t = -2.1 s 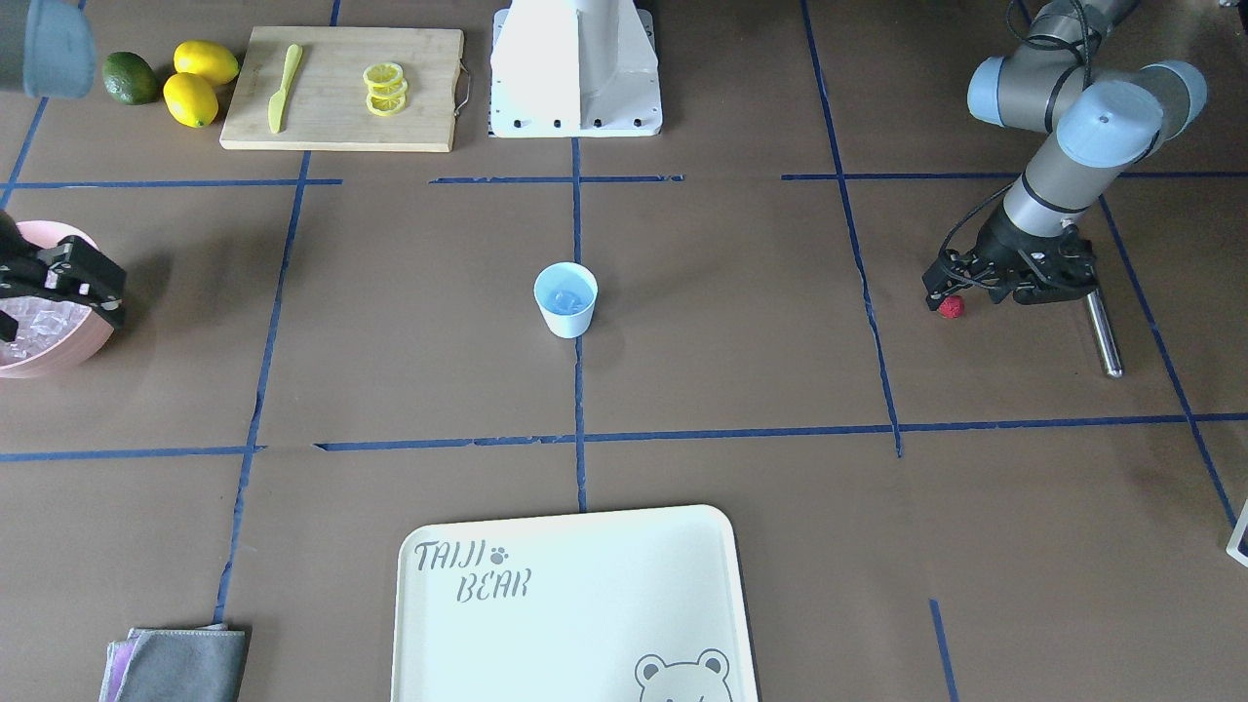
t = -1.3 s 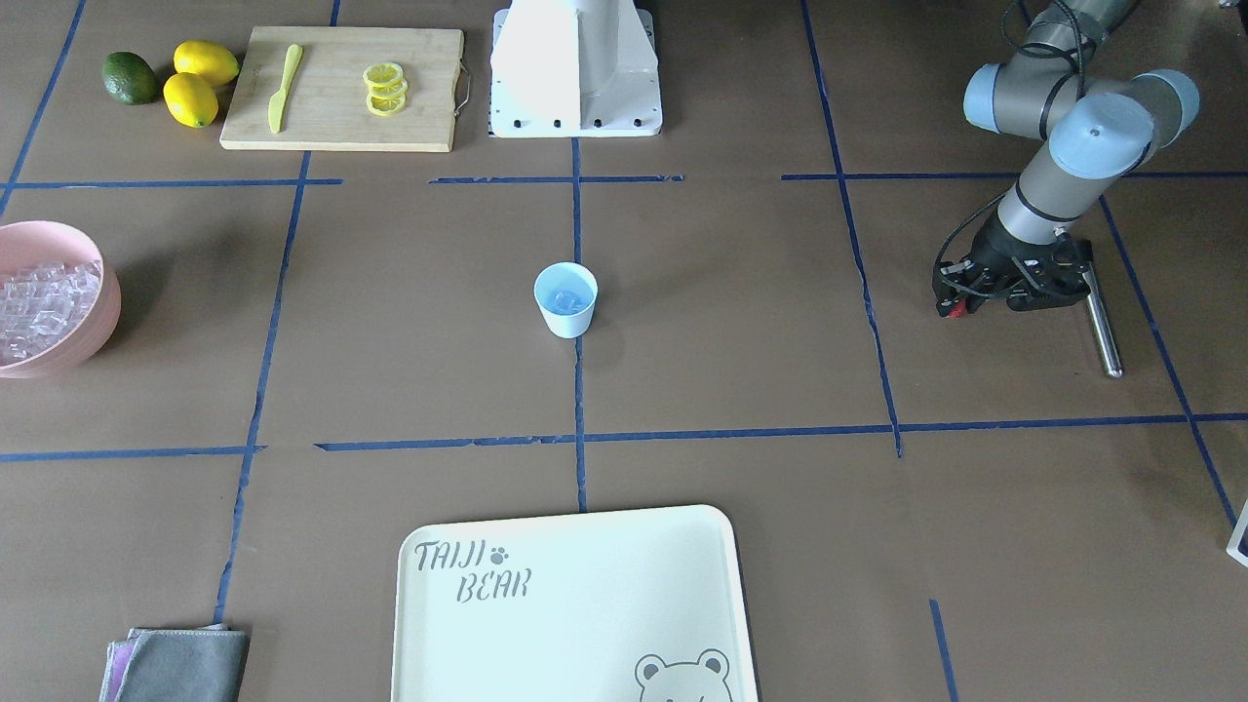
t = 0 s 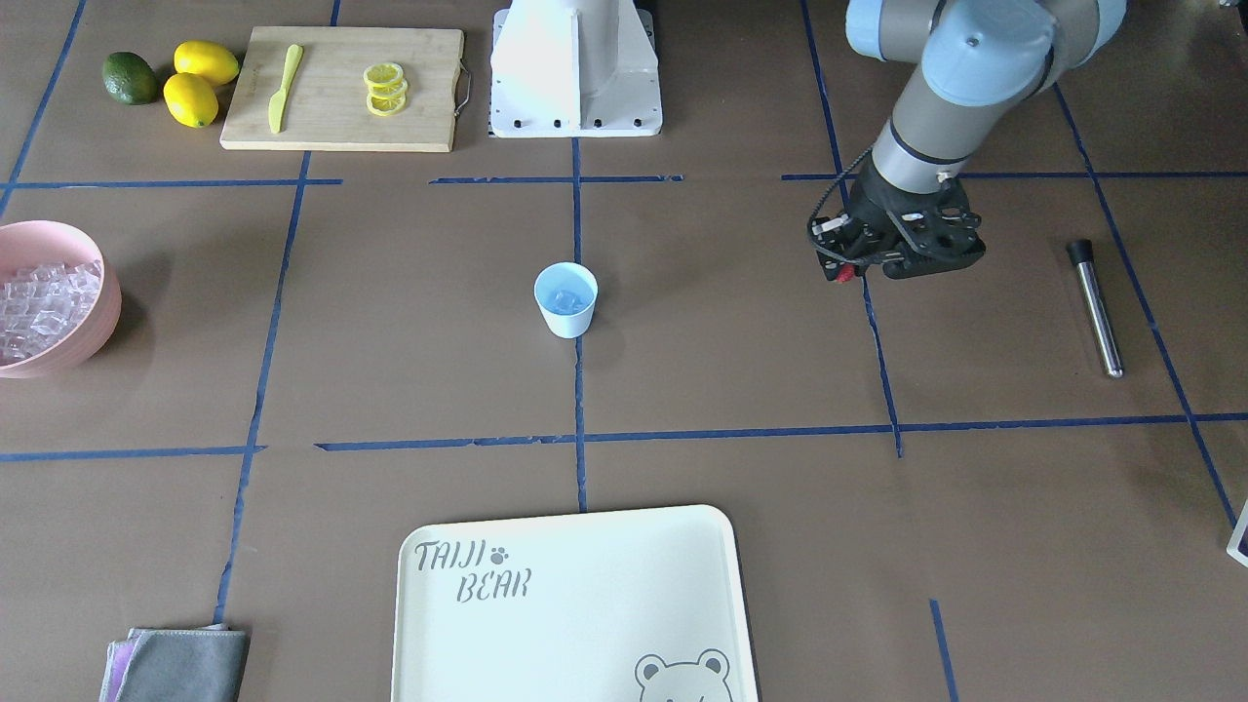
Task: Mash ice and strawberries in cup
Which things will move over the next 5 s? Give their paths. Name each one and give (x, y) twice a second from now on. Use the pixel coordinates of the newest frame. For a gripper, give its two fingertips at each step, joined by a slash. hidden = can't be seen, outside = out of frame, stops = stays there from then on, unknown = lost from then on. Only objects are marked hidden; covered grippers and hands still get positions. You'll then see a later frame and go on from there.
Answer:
red strawberry: (846, 271) hidden hidden hidden hidden hidden (558, 308) stops
robot's left gripper: (851, 271)/(828, 275) (706, 265)/(682, 270) (631, 285)/(606, 290) (590, 288)/(566, 292) (581, 281)/(557, 284) (584, 276)/(532, 280) (600, 277)/(529, 281) (697, 296)/(627, 300) (900, 310)/(827, 307) (1103, 307)/(1027, 300) (1155, 303)/(1086, 298)

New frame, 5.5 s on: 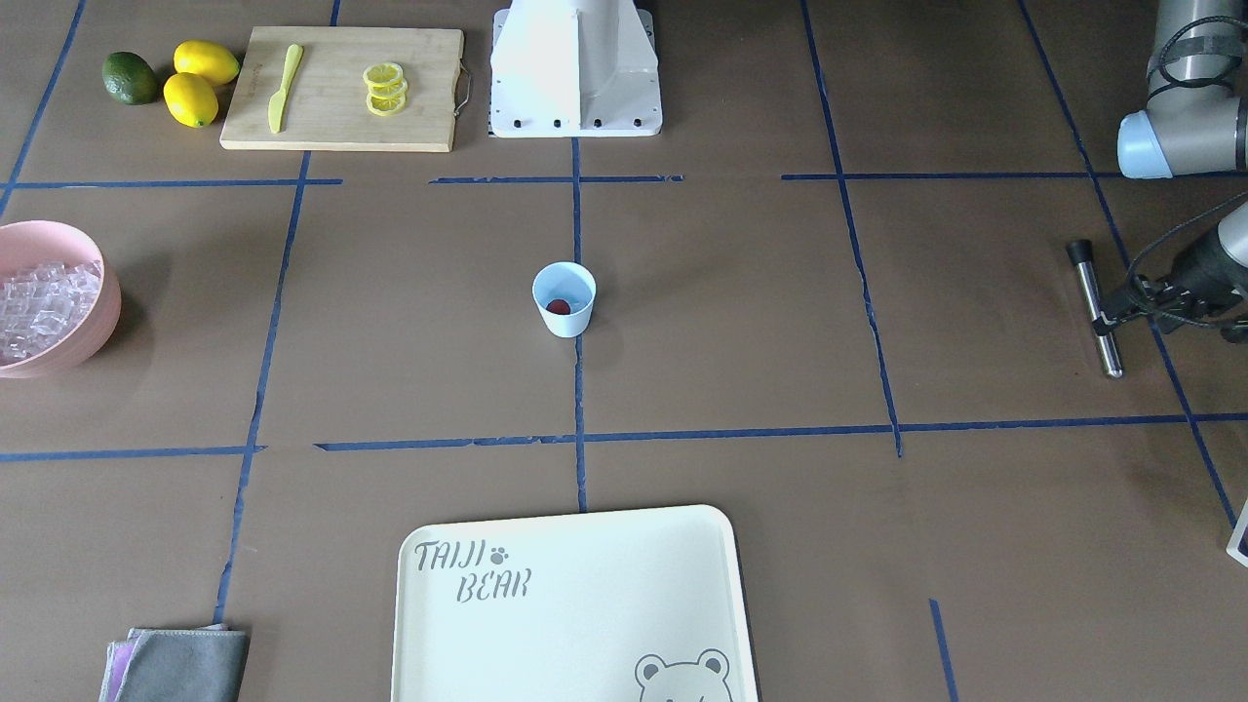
steel muddler with black tip: (1096, 308) (1096, 308) (1096, 308) (1096, 308) (1094, 308) (1075, 301) (978, 304) (877, 309) (815, 286) (769, 253) (719, 227)
robot's left gripper: (1156, 330)/(1096, 332) (1152, 348)/(1094, 352) (1141, 353)/(1084, 356) (1134, 350)/(1079, 353) (1115, 354)/(1089, 355) (1096, 350)/(1078, 350) (1054, 362)/(1031, 358) (896, 350)/(870, 339) (824, 311)/(798, 296) (770, 249)/(744, 230) (739, 199)/(712, 182)

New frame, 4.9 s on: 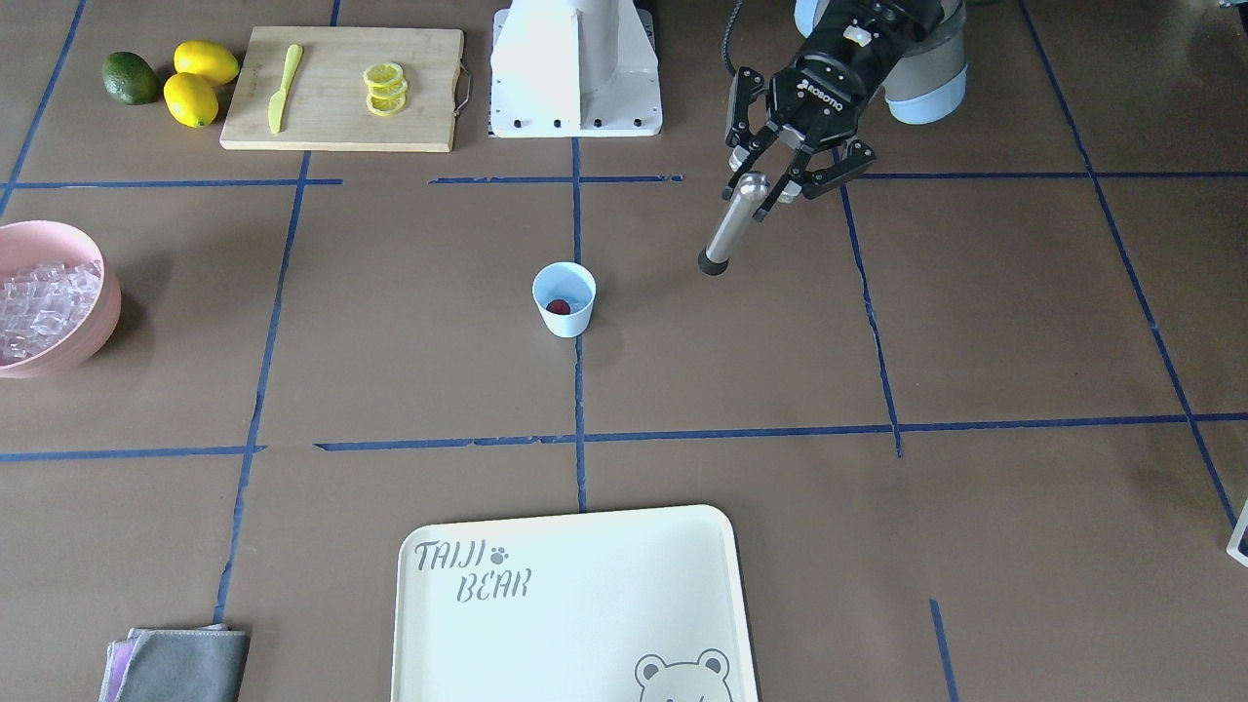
steel muddler with black tip: (731, 226) (667, 229) (603, 231) (568, 240) (566, 258) (569, 270) (573, 279) (573, 281) (570, 275) (563, 256) (601, 279)
robot's left gripper: (754, 214)/(727, 195) (661, 167)/(635, 151) (595, 187)/(571, 170) (573, 232)/(552, 214) (572, 244)/(551, 226) (576, 258)/(555, 242) (579, 267)/(558, 252) (580, 273)/(560, 257) (571, 268)/(550, 252) (569, 241)/(547, 222) (601, 260)/(578, 239)

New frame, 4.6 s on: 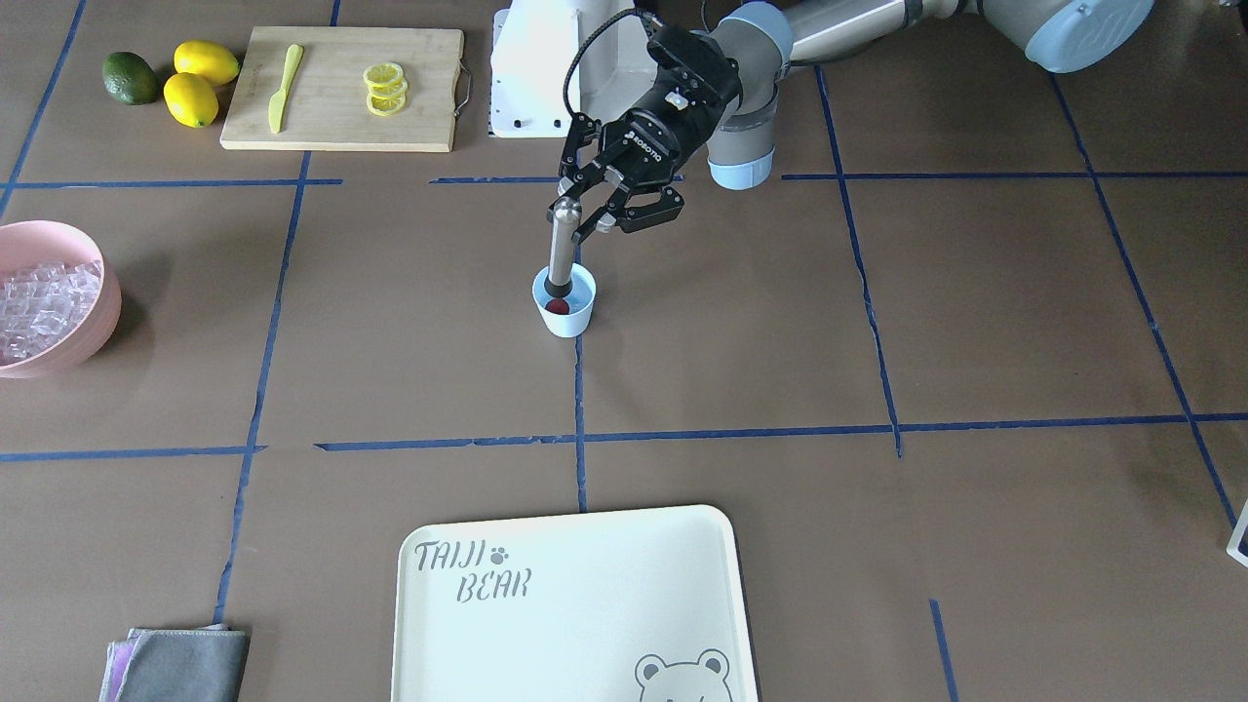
steel muddler with black tip: (562, 252) (614, 288) (690, 314) (817, 320) (945, 327) (1039, 313) (1086, 292) (1112, 286) (1133, 281) (1131, 282) (1118, 297)
robot's left gripper: (571, 237)/(548, 218) (620, 277)/(597, 255) (705, 350)/(683, 328) (850, 420)/(830, 408) (995, 404)/(978, 402) (1077, 368)/(1061, 369) (1117, 331)/(1098, 331) (1146, 322)/(1126, 321) (1156, 327)/(1135, 327) stops

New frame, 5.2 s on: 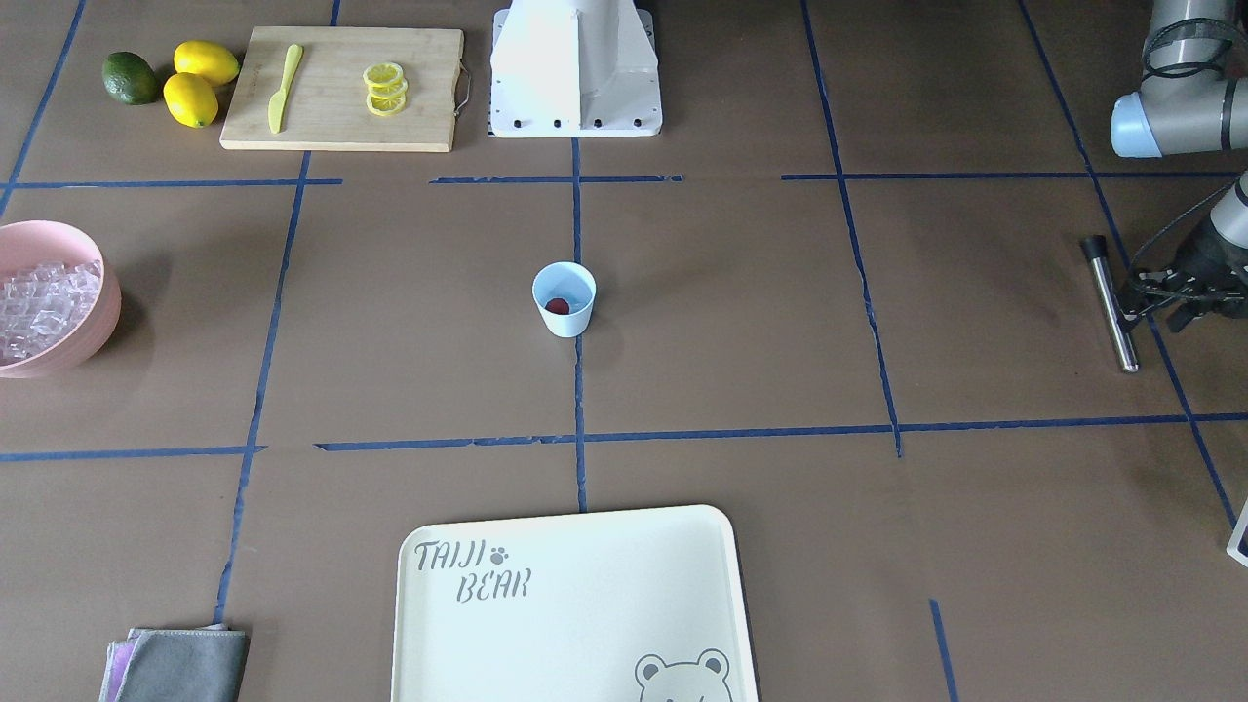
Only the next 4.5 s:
robot's left gripper: (1166, 330)/(1122, 330) (1169, 321)/(1104, 319) (1223, 300)/(1153, 290) outside outside stops

